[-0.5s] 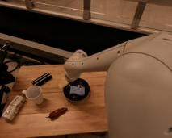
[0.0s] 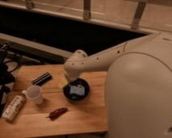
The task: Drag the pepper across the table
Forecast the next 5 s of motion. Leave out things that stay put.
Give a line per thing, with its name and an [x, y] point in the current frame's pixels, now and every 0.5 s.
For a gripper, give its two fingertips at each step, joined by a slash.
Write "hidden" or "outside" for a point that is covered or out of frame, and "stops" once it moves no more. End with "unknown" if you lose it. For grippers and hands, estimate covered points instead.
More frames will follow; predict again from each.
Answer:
robot's right gripper: [61, 87]/[78, 74] [61, 87]/[78, 74] [61, 87]/[78, 74] [61, 88]/[77, 74] [60, 88]/[76, 74] [60, 90]/[76, 75] [59, 93]/[70, 76] [60, 105]/[69, 85] [59, 108]/[68, 87] [57, 112]/[67, 91] [56, 113]/[66, 92]

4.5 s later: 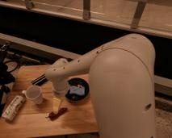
robot's right gripper: [57, 112]/[67, 91] [56, 113]/[66, 92] [58, 114]/[65, 93] [55, 118]/[60, 95] [55, 120]/[60, 97] [54, 121]/[59, 98] [53, 122]/[58, 99] [52, 124]/[57, 101] [53, 121]/[56, 106] [53, 124]/[55, 106] [52, 126]/[55, 108]

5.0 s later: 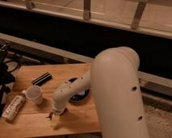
red chili pepper: [58, 114] [57, 115] [56, 116] [55, 116] [55, 117] [54, 118] [53, 119] [52, 120] [51, 121] [51, 122] [50, 122]
robot's right gripper: [52, 126]/[55, 108] [52, 121]/[53, 114] [51, 120]/[51, 118] [49, 120]/[50, 119] [49, 121]/[49, 120] [48, 121]/[48, 120] [47, 122]/[47, 121] [46, 123]/[46, 122] [45, 125]/[45, 124] stops

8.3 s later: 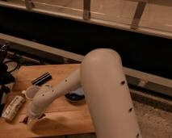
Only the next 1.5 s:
red chili pepper: [34, 118] [34, 118] [28, 118] [19, 122]
robot's right gripper: [27, 122]/[27, 121] [27, 123]/[26, 121] [21, 123]/[21, 122] [12, 127]/[11, 125]

